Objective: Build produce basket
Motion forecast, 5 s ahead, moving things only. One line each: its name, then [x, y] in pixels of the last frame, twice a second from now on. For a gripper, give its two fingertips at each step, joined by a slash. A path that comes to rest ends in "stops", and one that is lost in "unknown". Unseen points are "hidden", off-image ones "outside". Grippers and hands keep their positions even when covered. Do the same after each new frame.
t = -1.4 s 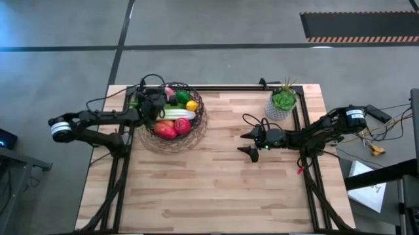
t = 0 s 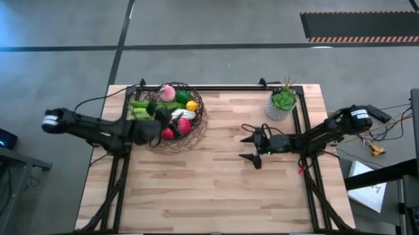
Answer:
robot's left gripper: [179, 106]/[183, 110] [187, 134]/[191, 138] [194, 141]/[198, 146] [192, 140]/[196, 144] [184, 136]/[187, 139] [169, 130]/[169, 130] [161, 127]/[161, 127] [166, 132]/[166, 132] [168, 135]/[168, 135] stops
robot's right gripper: [237, 153]/[239, 141] [242, 154]/[244, 142] [251, 151]/[250, 140] [262, 144]/[262, 141] [266, 144]/[266, 144] [267, 146]/[267, 146] [267, 146]/[267, 146] [267, 146]/[267, 146] [267, 147]/[267, 147] [265, 138]/[265, 138] [261, 140]/[261, 140]

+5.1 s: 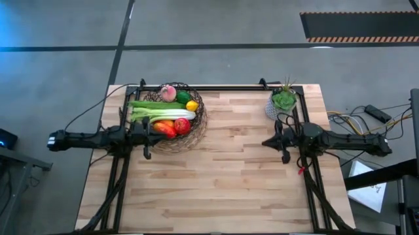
robot's left gripper: [169, 137]/[169, 137] [169, 136]/[169, 136] [168, 144]/[168, 144] stops

